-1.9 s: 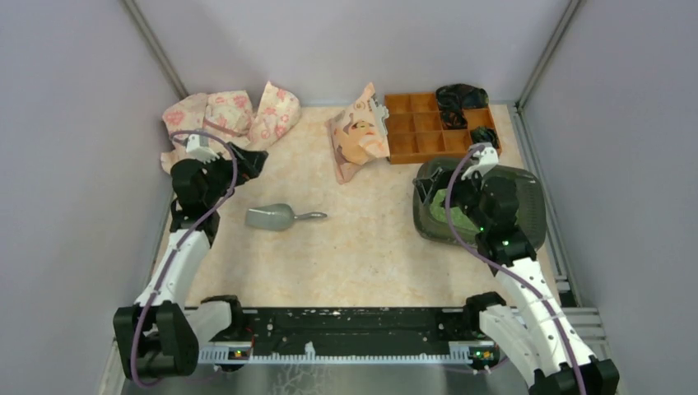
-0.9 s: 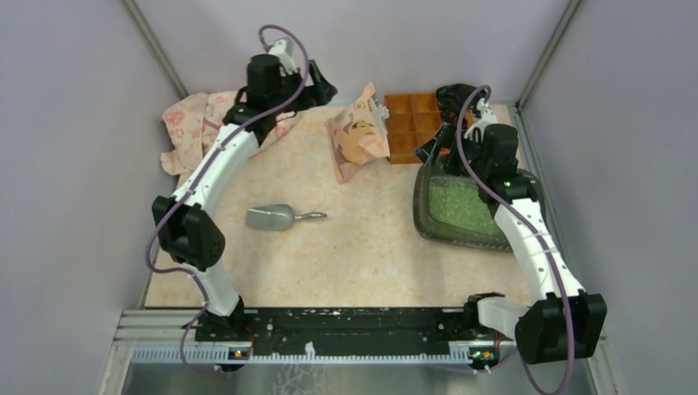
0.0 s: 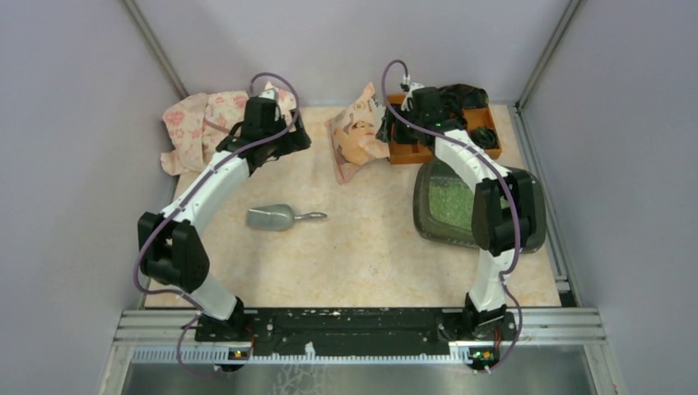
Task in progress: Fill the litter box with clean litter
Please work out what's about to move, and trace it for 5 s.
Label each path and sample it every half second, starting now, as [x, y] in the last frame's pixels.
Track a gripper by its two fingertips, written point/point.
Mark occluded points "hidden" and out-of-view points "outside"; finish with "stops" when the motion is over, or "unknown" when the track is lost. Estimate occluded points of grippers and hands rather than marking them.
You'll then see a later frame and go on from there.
peach cat litter bag: [358, 135] [358, 135] [356, 136] [350, 180] [353, 196] [352, 197] [354, 201] stops
thin bag sealing clip: [380, 113] [380, 113] [376, 113] hidden hidden hidden [354, 180] hidden hidden [361, 197] [361, 197]
robot's left gripper: [283, 148]/[310, 141] [271, 154]/[299, 146] [267, 159]/[295, 150] [287, 165]/[312, 155] [295, 174]/[317, 162] [295, 177]/[317, 165] [294, 178]/[316, 167] [299, 168]/[321, 158] [337, 170]/[366, 171] [339, 185]/[368, 192] [345, 191]/[366, 197]
robot's right gripper: [378, 136]/[393, 137] [377, 142]/[385, 143] [373, 148]/[374, 148] [355, 188]/[355, 188] [360, 207]/[360, 207] [357, 196]/[357, 196] [333, 228]/[335, 227] [331, 207]/[352, 197] [387, 188]/[414, 185] [405, 195]/[434, 193] [404, 198]/[433, 196]

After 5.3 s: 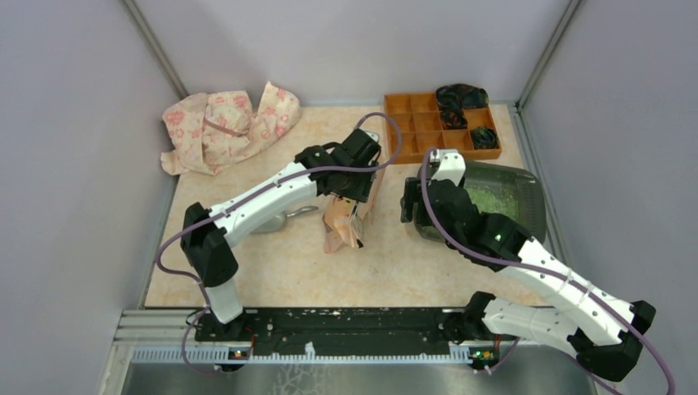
peach cat litter bag: [353, 204] [353, 204] [353, 204] [353, 204] [353, 204] [353, 204] [353, 204] [353, 204] [353, 203] [347, 200] [344, 193]
thin bag sealing clip: [361, 197] [361, 197] [361, 196] [333, 176] [283, 162] [270, 162] [290, 157] [299, 155] stops
robot's left gripper: [350, 192]/[365, 197] [357, 190]/[369, 193] [361, 192]/[361, 192] [352, 164]/[352, 164] [270, 133]/[270, 133] [275, 135]/[275, 135] [295, 149]/[302, 147] [286, 139]/[306, 135] [281, 128]/[303, 123] [281, 138]/[303, 133] [279, 138]/[301, 134]
robot's right gripper: [404, 198]/[433, 197] [406, 199]/[435, 198] [406, 200]/[435, 199] [406, 200]/[435, 199] [398, 201]/[426, 198] [389, 203]/[416, 200] [392, 190]/[419, 190] [386, 187]/[407, 190] [373, 184]/[393, 188] [359, 182]/[379, 185] [348, 178]/[360, 180]

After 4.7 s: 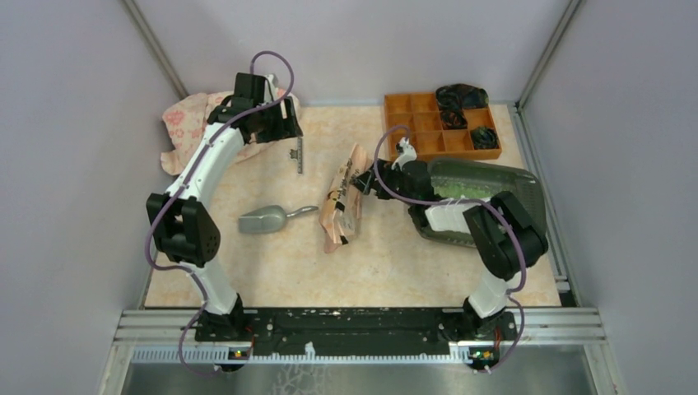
peach cat litter bag: [344, 199] [344, 189] [345, 179] [349, 172] [345, 209] [353, 196] [349, 171] [345, 188] [346, 182] stops
robot's left gripper: [280, 138]/[302, 134] [279, 139]/[301, 135] [279, 141]/[301, 137] [276, 139]/[299, 136] [274, 140]/[297, 137] [285, 145]/[308, 143] [289, 144]/[311, 142] [296, 156]/[314, 147] [295, 159]/[307, 160] [314, 159]/[326, 164] [332, 164]/[332, 164]
robot's right gripper: [353, 180]/[370, 183] [348, 178]/[356, 178] [347, 168]/[347, 168] [334, 114]/[335, 114] [349, 157]/[349, 156] [343, 148]/[343, 147] [335, 148]/[336, 147] [335, 151]/[335, 150] [334, 153]/[334, 152] [328, 156]/[329, 156] [325, 146]/[330, 140]

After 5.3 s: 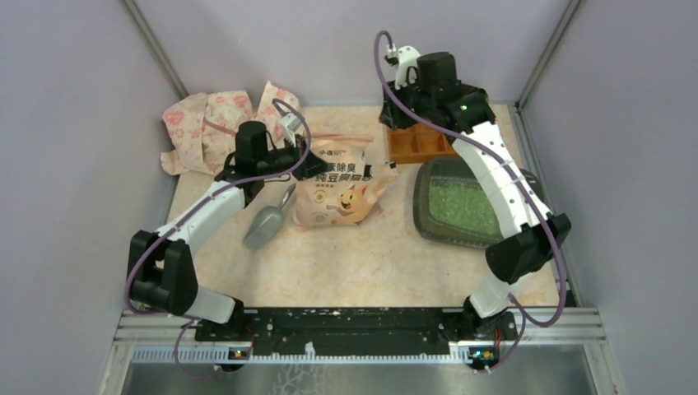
robot's left gripper: [332, 167]/[332, 167] [334, 169]/[334, 169] [336, 171]/[336, 171] [336, 163]/[336, 163] [334, 164]/[334, 164] [334, 161]/[334, 161] [334, 161]/[334, 161] [334, 161]/[334, 161] [333, 164]/[333, 164] [334, 164]/[334, 164] [339, 141]/[337, 145]
robot's right gripper: [378, 120]/[385, 117] [376, 161]/[381, 159] [369, 163]/[372, 159] [383, 159]/[385, 156] [386, 156]/[386, 153] [386, 157]/[385, 152] [374, 160]/[373, 157] [364, 156]/[363, 154] [359, 164]/[359, 161] [360, 167]/[359, 165] [351, 160]/[351, 159]

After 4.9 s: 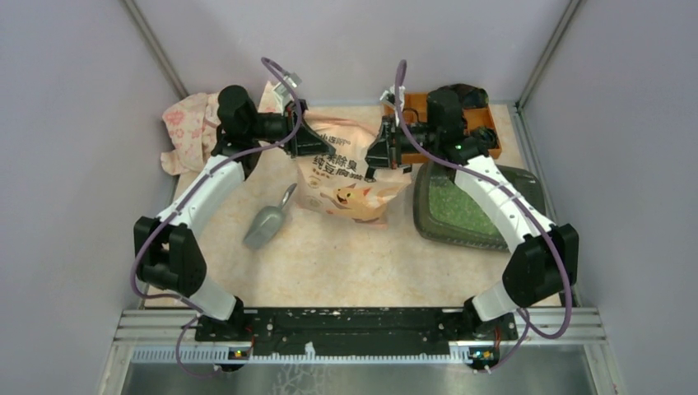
peach cat litter bag: [348, 170] [344, 169] [338, 165] [337, 157] [338, 159] [334, 155] [337, 152] [340, 154] [342, 158] [346, 160] [363, 164]
robot's left gripper: [338, 146]/[337, 150] [303, 121]/[310, 124] [274, 125]/[284, 125] [280, 137]/[288, 137] [268, 149]/[278, 146] [262, 152]/[273, 148] [261, 152]/[271, 149] [264, 162]/[275, 157] [282, 177]/[293, 173] [281, 178]/[294, 177] [285, 198]/[299, 198]
robot's right gripper: [353, 163]/[353, 162] [345, 153]/[345, 153] [339, 138]/[339, 138] [342, 114]/[343, 114] [336, 140]/[336, 139] [330, 134]/[331, 133] [329, 123]/[329, 123] [336, 141]/[336, 141] [342, 136]/[342, 136] [346, 129]/[346, 128] [371, 114]/[372, 114]

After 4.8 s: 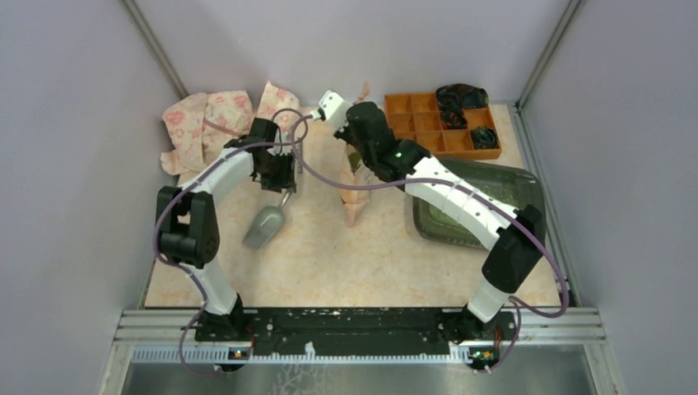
peach cat litter bag: [357, 160] [377, 170] [381, 166] [382, 159] stops
grey metal scoop: [267, 220] [268, 222] [276, 225] [279, 223] [279, 223] [279, 223] [280, 222] [285, 218] [290, 214] stops
robot's left gripper: [283, 191]/[296, 191] [290, 198]/[299, 199] [262, 196]/[274, 195] [246, 199]/[263, 195] [249, 200]/[264, 196] [247, 200]/[263, 195] [231, 187]/[250, 179] [230, 183]/[248, 175] [235, 183]/[253, 174] stops
robot's right gripper: [363, 121]/[363, 121] [378, 108]/[378, 108] [347, 153]/[352, 148] [311, 220]/[314, 217] [293, 228]/[297, 226] [284, 223]/[288, 222] [293, 217]/[297, 216] [296, 182]/[299, 181] [318, 221]/[326, 213] [309, 212]/[315, 202] [312, 229]/[320, 208]

